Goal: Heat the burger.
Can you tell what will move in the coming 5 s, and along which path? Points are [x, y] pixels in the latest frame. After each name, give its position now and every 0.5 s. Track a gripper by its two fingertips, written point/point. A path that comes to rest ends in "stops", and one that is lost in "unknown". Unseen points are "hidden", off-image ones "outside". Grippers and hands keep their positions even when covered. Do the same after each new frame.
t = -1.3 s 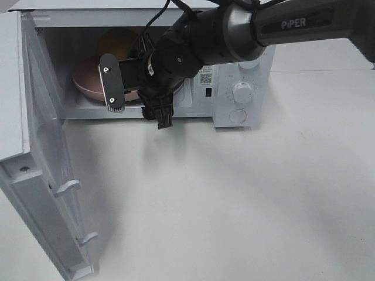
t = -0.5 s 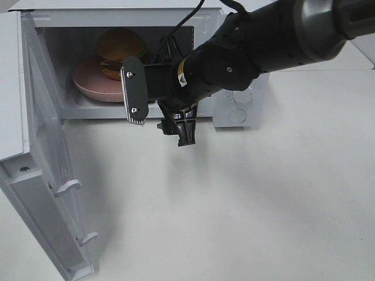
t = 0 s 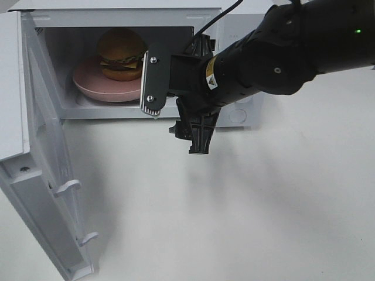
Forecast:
right gripper: [171, 130]/[171, 89] [212, 142]/[214, 108] [254, 154]/[258, 127] [295, 166]/[301, 146] outside outside outside outside outside outside outside

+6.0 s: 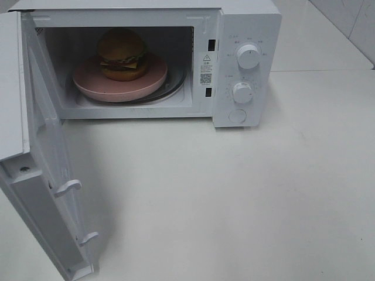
white microwave door: [40, 136] [40, 136] [40, 136] [40, 136] [40, 136] [67, 127] [94, 113] [118, 92] [119, 77] [120, 72] [120, 72]
left gripper: outside outside outside outside outside outside [62, 81]/[64, 87] [101, 63]/[105, 69] [136, 51]/[141, 54] [167, 49]/[172, 51] [165, 47]/[170, 50]

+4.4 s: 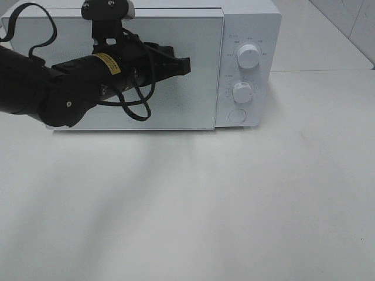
left gripper: [168, 49]/[173, 52] [165, 48]/[170, 50] [160, 59]/[165, 63] [158, 106]/[164, 110] [117, 141]/[123, 145] [49, 158]/[54, 161] outside outside outside outside outside

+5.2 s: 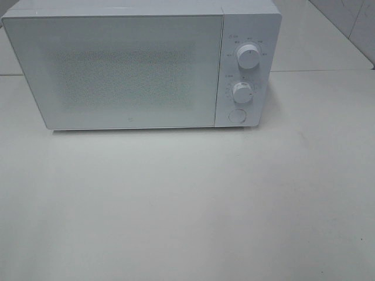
right gripper: outside outside outside outside outside outside [343, 73]/[346, 61] [318, 76]/[323, 65] [295, 83]/[312, 85] [268, 109]/[299, 112] [244, 102]/[279, 104]

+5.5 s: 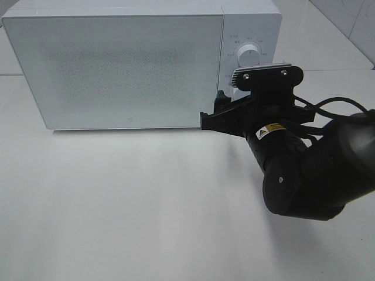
right gripper: [220, 94]/[259, 95] [222, 87]/[259, 89] [223, 87]/[258, 89] [222, 93]/[257, 93] [228, 91]/[253, 93] [232, 88]/[250, 96] [237, 86]/[247, 100] [241, 83]/[244, 103] [243, 83]/[242, 103] stops

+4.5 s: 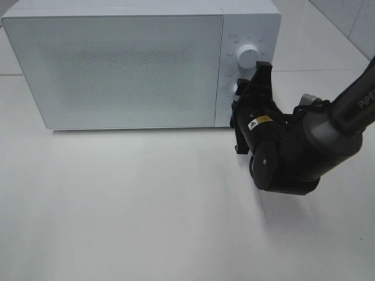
right gripper: [244, 83]/[240, 102] [243, 83]/[240, 103] [247, 82]/[243, 110] [241, 90]/[247, 109] [236, 98]/[251, 107] [217, 139]/[225, 131] [282, 180]/[285, 173] outside outside outside outside

